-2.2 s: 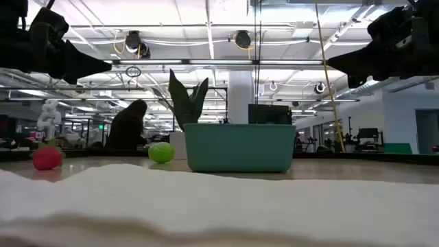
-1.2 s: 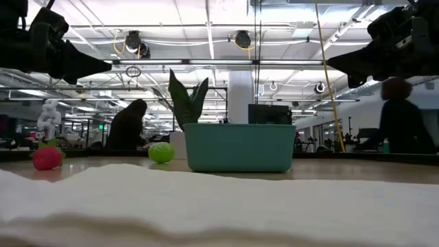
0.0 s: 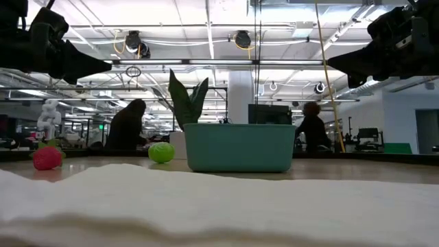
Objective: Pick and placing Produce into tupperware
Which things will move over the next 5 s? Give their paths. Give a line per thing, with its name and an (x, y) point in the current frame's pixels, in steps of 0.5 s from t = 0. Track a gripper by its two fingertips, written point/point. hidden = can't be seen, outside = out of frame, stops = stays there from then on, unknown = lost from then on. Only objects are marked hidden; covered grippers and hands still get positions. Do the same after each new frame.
robot's left gripper: (111, 67)/(111, 67) (111, 67)/(111, 67) (111, 67)/(111, 67) (111, 65)/(111, 65) (111, 60)/(111, 60) (110, 48)/(110, 48) (118, 10)/(118, 10) (129, 16)/(129, 16) (128, 17)/(128, 17) (117, 23)/(117, 23) (116, 34)/(116, 34)

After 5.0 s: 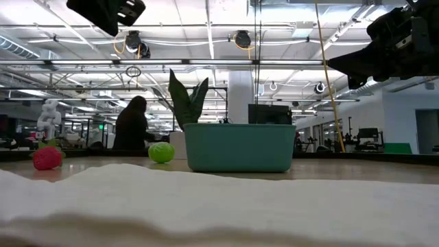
robot's left gripper: (116, 34)/(116, 34) (141, 26)/(141, 26) (139, 60)/(139, 60) (104, 64)/(104, 64) (87, 68)/(87, 68) (78, 85)/(78, 85) (90, 92)/(88, 92) (101, 90)/(65, 86) (83, 118)/(28, 115) (81, 131)/(22, 130) (88, 137)/(32, 140)

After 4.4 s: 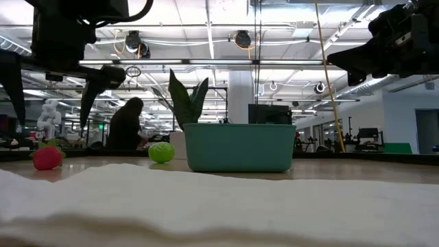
red toy strawberry: (47, 156) (47, 156) (47, 156) (50, 156) (54, 156) (58, 156) (64, 148) (78, 125) (93, 102) (104, 86) (134, 77)
robot's left gripper: (82, 128)/(23, 127) (87, 137)/(31, 141) (83, 147)/(25, 149) (77, 169)/(17, 170) (77, 169)/(26, 171) (67, 169)/(42, 170) (78, 160)/(53, 161) (86, 136)/(62, 135) (100, 110)/(79, 108) (112, 93)/(96, 90) (139, 91)/(130, 87)

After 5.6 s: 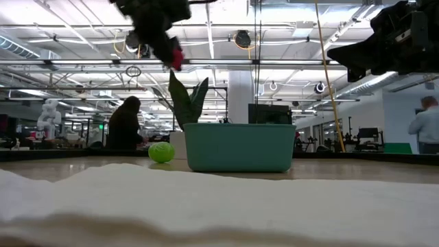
red toy strawberry: (174, 58) (206, 56) (225, 73) (227, 89) (227, 100) (225, 106) (223, 112) (223, 128) (221, 131) stops
robot's left gripper: (180, 69)/(175, 62) (218, 62)/(213, 54) (231, 85)/(223, 79) (233, 92)/(223, 85) (229, 117)/(223, 109) (231, 114)/(220, 108) (229, 121)/(219, 115) (224, 140)/(212, 136) (224, 143)/(211, 141) (226, 141)/(213, 138) (231, 142)/(218, 140)

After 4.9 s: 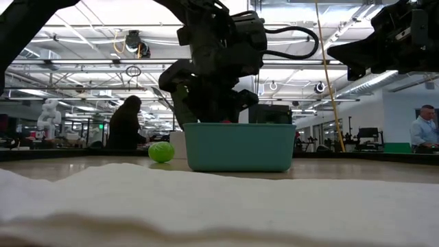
robot's left gripper: (231, 141)/(218, 139) (229, 147)/(216, 144) (227, 163)/(213, 161) (227, 163)/(213, 162) (230, 164)/(209, 161) (227, 160)/(206, 157) (235, 139)/(216, 136) (227, 139)/(223, 138) (220, 140)/(220, 140) (213, 84)/(213, 84) (189, 3)/(189, 3)

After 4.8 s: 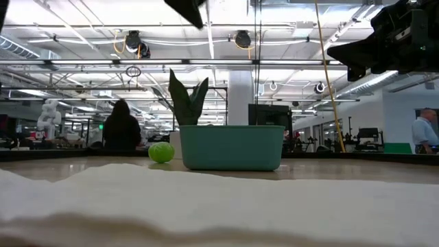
robot's left gripper: (201, 29)/(201, 29) outside outside outside (126, 6)/(126, 6) (114, 29)/(114, 29) (114, 35)/(114, 35) (114, 62)/(114, 62) stops
robot's right gripper: (327, 52)/(327, 52) (327, 52)/(327, 52) (327, 52)/(327, 52) (327, 52)/(327, 52) (327, 53)/(327, 53) (327, 53)/(327, 53) (327, 53)/(327, 53) (327, 53)/(327, 53) (327, 57)/(327, 57) (325, 48)/(325, 48) (320, 43)/(320, 43)

